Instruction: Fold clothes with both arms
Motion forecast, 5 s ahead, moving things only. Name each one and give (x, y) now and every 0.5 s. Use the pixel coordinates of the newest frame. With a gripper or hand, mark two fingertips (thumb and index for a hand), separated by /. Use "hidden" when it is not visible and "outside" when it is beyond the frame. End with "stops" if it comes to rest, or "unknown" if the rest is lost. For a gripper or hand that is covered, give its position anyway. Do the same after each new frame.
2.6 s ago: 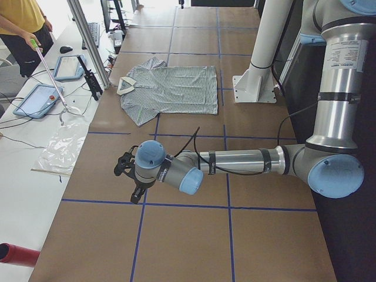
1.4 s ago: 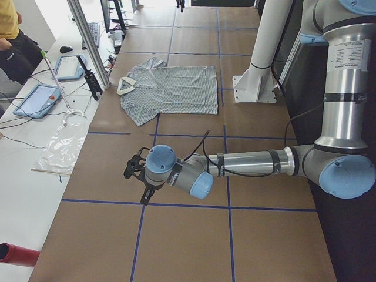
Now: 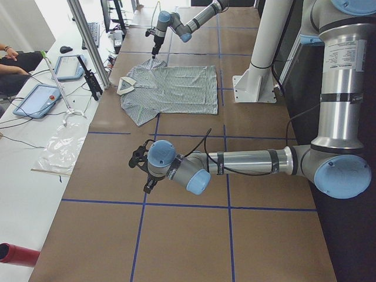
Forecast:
hand on the left: (26, 72)/(31, 75) (22, 71)/(25, 74) (27, 70)/(30, 73) (32, 70)/(34, 72) (23, 75)/(25, 81) (17, 78)/(19, 84) (15, 77)/(19, 83) (14, 77)/(18, 81) (12, 77)/(16, 81) (14, 78)/(17, 82) (19, 78)/(20, 83)
hand on the right: (12, 56)/(17, 59) (8, 58)/(13, 60) (20, 58)/(25, 61) (34, 57)/(38, 60) (41, 50)/(47, 50) (44, 47)/(51, 45) (43, 48)/(50, 46) (42, 49)/(49, 46) (39, 49)/(46, 46) (39, 49)/(46, 46) (42, 48)/(48, 46)
robot's left gripper: (150, 187)/(161, 170) (150, 187)/(161, 170) (150, 187)/(161, 170) (150, 186)/(161, 169) (150, 184)/(162, 167) (150, 179)/(161, 162) (140, 144)/(148, 128) (140, 124)/(144, 111) (131, 128)/(135, 117) (133, 128)/(135, 120) (137, 127)/(139, 120)
robot's right gripper: (155, 61)/(158, 57) (154, 61)/(157, 58) (154, 61)/(155, 60) (153, 67)/(154, 66) (147, 75)/(147, 74) (142, 77)/(143, 76) (144, 70)/(148, 66) (151, 57)/(156, 54) (156, 44)/(160, 42) (158, 42)/(162, 39) (159, 42)/(163, 40)

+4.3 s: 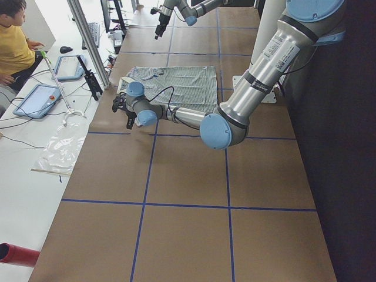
hand on the left: (12, 78)/(15, 82) (17, 78)/(19, 83) (22, 78)/(22, 84) (26, 79)/(25, 85) stops
hand on the right: (38, 49)/(45, 46) (41, 49)/(47, 46) (44, 48)/(50, 46) (46, 48)/(52, 46) stops
robot's left gripper: (131, 128)/(133, 120) (136, 127)/(138, 120) (138, 127)/(140, 121) (139, 127)/(140, 122) (138, 115)/(138, 114) (139, 100)/(139, 100) (141, 97)/(141, 96) (140, 98)/(140, 93) (153, 92)/(153, 86) (159, 95)/(159, 88) (159, 97)/(159, 90)
robot's right gripper: (157, 42)/(161, 40) (159, 42)/(163, 39) (159, 42)/(163, 40) (159, 42)/(163, 40) (159, 43)/(163, 40) (159, 43)/(163, 40) (159, 43)/(163, 40) (160, 45)/(164, 42) (176, 57)/(179, 55) (204, 68)/(208, 64) (212, 70)/(216, 66)

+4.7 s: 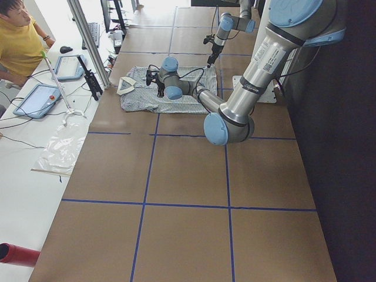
robot's left gripper: (159, 96)/(159, 89) (159, 98)/(160, 90) (159, 98)/(160, 90) (159, 98)/(160, 90) (163, 99)/(163, 91) (188, 100)/(187, 93) (208, 112)/(206, 105) (213, 116)/(211, 109) (216, 116)/(214, 110) (216, 114)/(215, 112) (218, 105)/(218, 105)
robot's right gripper: (209, 69)/(213, 65) (212, 70)/(216, 67) (213, 70)/(216, 66) (213, 70)/(216, 68) (215, 68)/(215, 68) (216, 67)/(216, 67) stops

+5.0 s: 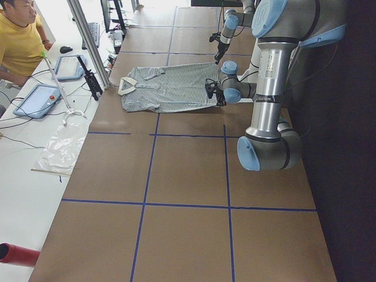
striped polo shirt: (170, 88) (167, 89) (163, 89) (160, 90) (158, 89) stops
robot's left gripper: (218, 106)/(218, 106) (228, 94)/(228, 94) (199, 91)/(199, 91) (158, 99)/(158, 99) (141, 101)/(141, 101) (136, 104)/(136, 104) (135, 105)/(135, 105) (135, 104)/(135, 101) stops
robot's right gripper: (217, 65)/(218, 65) (223, 59)/(223, 59) (195, 55)/(195, 55) (164, 57)/(164, 57) (147, 58)/(148, 58) (144, 62)/(145, 61) (145, 63)/(145, 63) (146, 63)/(149, 61) (168, 62)/(172, 60) (177, 66)/(182, 64) (176, 68)/(180, 66)

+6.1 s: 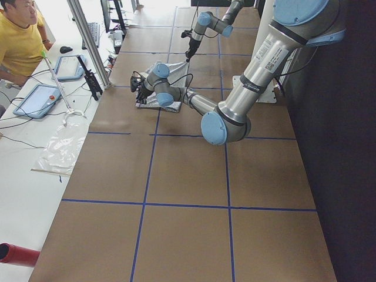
striped polo shirt: (162, 88) (184, 80) (199, 75) stops
robot's left gripper: (138, 103)/(138, 100) (138, 101)/(138, 98) (143, 99)/(143, 96) (162, 91)/(162, 88) (176, 85)/(176, 81) (188, 92)/(187, 88) (194, 97)/(193, 93) (196, 99)/(195, 95) (199, 101)/(198, 96) (200, 103)/(198, 97) (199, 103)/(198, 99)
robot's right gripper: (188, 64)/(188, 64) (220, 56)/(221, 56) (233, 56)/(234, 55) (224, 57)/(228, 53) (214, 57)/(218, 53) (199, 55)/(205, 52) (196, 55)/(202, 52) (196, 56)/(202, 52) (196, 58)/(201, 54) stops

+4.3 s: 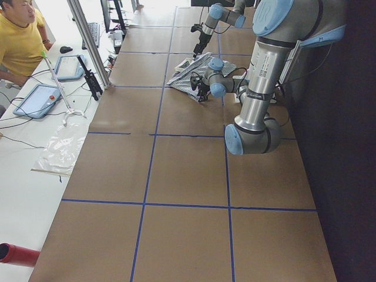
striped polo shirt: (201, 76) (201, 76) (198, 78) (188, 84) (178, 91) (172, 95) stops
hand on the left: (26, 79)/(25, 85) (26, 79)/(25, 85) (26, 79)/(25, 85) (26, 79)/(25, 85) (26, 79)/(25, 85) (29, 70)/(29, 76) (32, 58)/(36, 62) (33, 60)/(37, 63) (35, 61)/(38, 64) stops
robot's left gripper: (200, 102)/(198, 96) (199, 103)/(198, 98) (196, 100)/(196, 100) (168, 100)/(168, 100) (137, 102)/(137, 101) (139, 101)/(139, 97) (141, 101)/(141, 97) stops
robot's right gripper: (195, 59)/(201, 55) (195, 59)/(201, 56) (195, 60)/(201, 56) (195, 60)/(201, 56) (195, 62)/(200, 58) (197, 71)/(203, 67) (199, 80)/(206, 76) (200, 84)/(207, 80) (202, 85)/(207, 82) (202, 86)/(207, 83) (202, 85)/(204, 83)

